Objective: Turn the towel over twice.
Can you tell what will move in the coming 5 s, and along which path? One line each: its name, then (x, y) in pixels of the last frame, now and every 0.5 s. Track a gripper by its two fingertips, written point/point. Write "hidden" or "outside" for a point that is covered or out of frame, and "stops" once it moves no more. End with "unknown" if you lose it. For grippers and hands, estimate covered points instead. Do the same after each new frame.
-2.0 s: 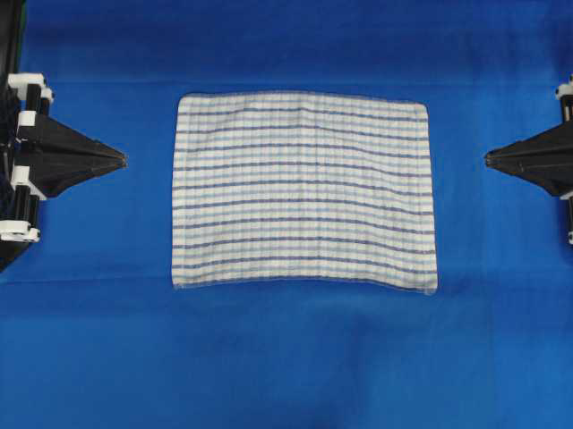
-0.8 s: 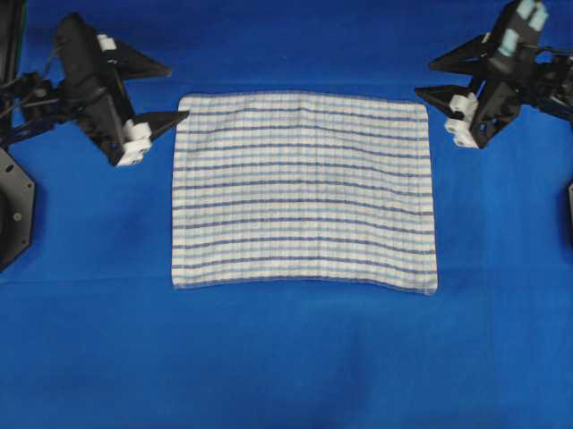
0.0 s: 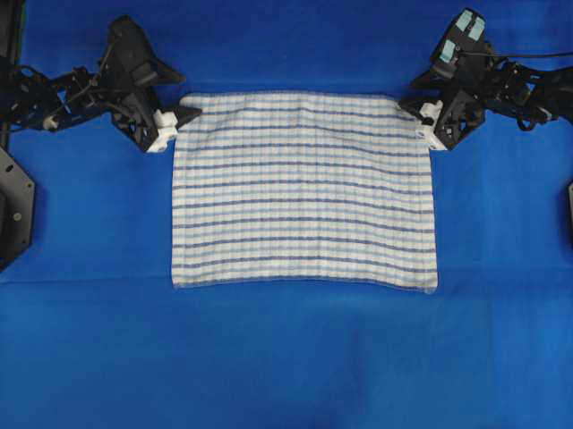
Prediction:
blue-striped white towel: (304, 188) (305, 162) (306, 135) (307, 92) (307, 31) (303, 25) (304, 97) (300, 144) (299, 162) (298, 172) (298, 182)
robot's left gripper: (176, 70)/(198, 108) (181, 88)/(183, 92) (198, 45)/(200, 49) outside outside outside (165, 86)/(167, 92) (171, 200)/(171, 205) (178, 236)/(177, 242) (183, 248)/(182, 253) (188, 220)/(182, 277)
robot's right gripper: (401, 115)/(422, 79) (407, 102)/(414, 89) (413, 53)/(422, 40) outside outside outside (442, 99)/(447, 79) (436, 201)/(438, 184) (430, 249)/(432, 232) (428, 259)/(431, 231) (423, 265)/(427, 214)

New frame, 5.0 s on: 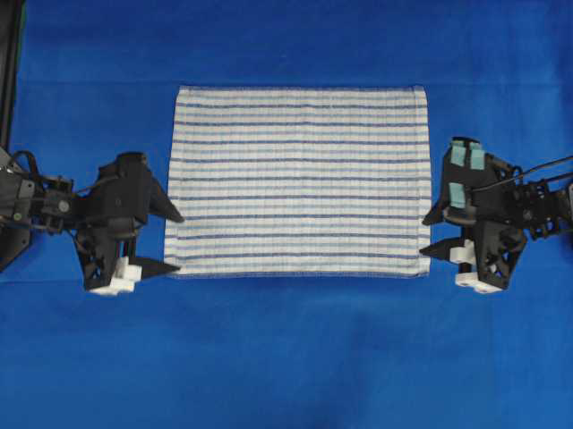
blue-striped white towel: (298, 182) (298, 182) (298, 182) (298, 182) (298, 182) (298, 179) (302, 131) (309, 65) (311, 49) (309, 67) (308, 92)
robot's left gripper: (188, 219)/(182, 276) (183, 124)/(192, 179) (175, 87)/(190, 141) (180, 69)/(201, 115) (178, 75)/(197, 114) (180, 88)/(182, 92) (192, 47)/(194, 50) outside outside outside (183, 96)/(184, 101)
robot's right gripper: (423, 265)/(427, 214) (423, 177)/(436, 126) (425, 122)/(448, 76) (416, 105)/(441, 67) (402, 111)/(425, 75) (408, 98)/(417, 82) (417, 54)/(429, 39) outside outside outside (444, 103)/(453, 81)

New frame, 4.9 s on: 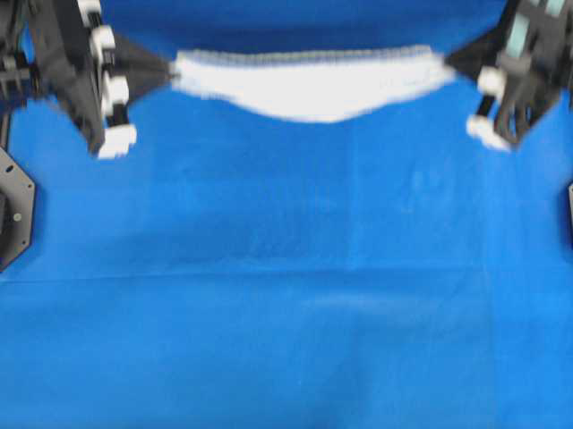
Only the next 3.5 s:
blue-striped white towel: (308, 80) (306, 128) (304, 175) (303, 183) (304, 189) stops
robot's left gripper: (182, 60)/(183, 65) (176, 185)/(176, 189) (187, 248)/(186, 253) (185, 260)/(184, 265) (193, 247)/(181, 301) (189, 208)/(181, 265) (137, 129)/(133, 195) (73, 105)/(77, 169)
robot's right gripper: (445, 68)/(456, 44) (441, 189)/(447, 170) (427, 254)/(430, 234) (425, 267)/(429, 247) (418, 285)/(427, 234) (427, 246)/(437, 186) (493, 180)/(508, 112) (541, 152)/(560, 87)

